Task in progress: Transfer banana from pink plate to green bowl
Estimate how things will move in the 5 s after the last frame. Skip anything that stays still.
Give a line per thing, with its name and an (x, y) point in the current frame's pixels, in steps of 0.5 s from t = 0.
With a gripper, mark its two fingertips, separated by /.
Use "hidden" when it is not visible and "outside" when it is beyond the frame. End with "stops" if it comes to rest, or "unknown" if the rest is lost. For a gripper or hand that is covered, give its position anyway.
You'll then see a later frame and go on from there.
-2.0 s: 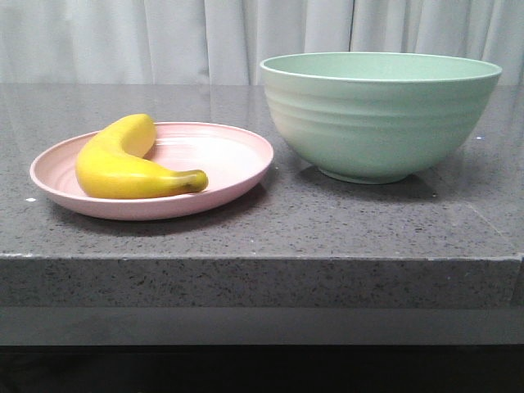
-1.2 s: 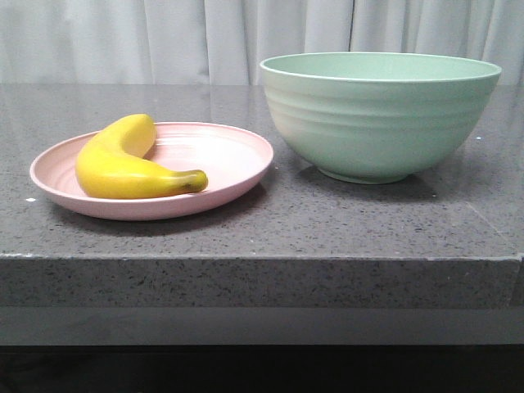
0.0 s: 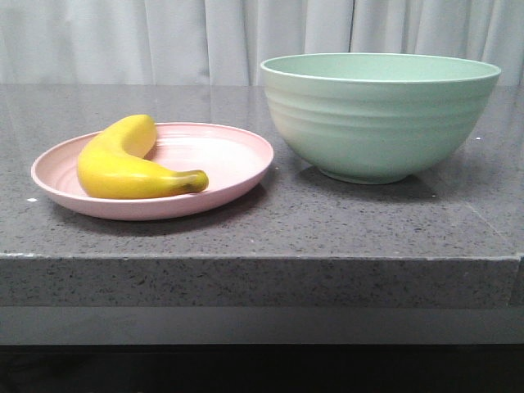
yellow banana: (128, 160) (128, 160) (128, 160) (128, 160) (128, 160) (128, 160) (124, 162) (115, 141) (135, 54) (207, 8) (225, 2)
left gripper: outside outside outside (0, 61)/(25, 56) (37, 108)/(108, 102) (69, 160)/(169, 157) (81, 165)/(154, 165) (87, 139)/(142, 142) (109, 49)/(164, 47) outside outside

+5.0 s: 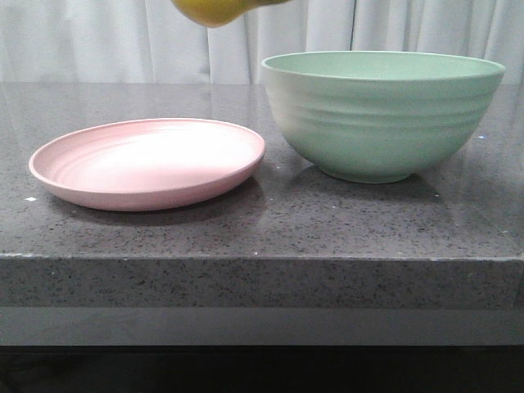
yellow banana: (225, 2) (225, 2) (232, 9) (240, 18) (326, 26) (341, 70) (336, 86) stops
right gripper: outside outside outside outside outside (315, 21)/(351, 24) (310, 33)/(347, 39) outside outside outside outside

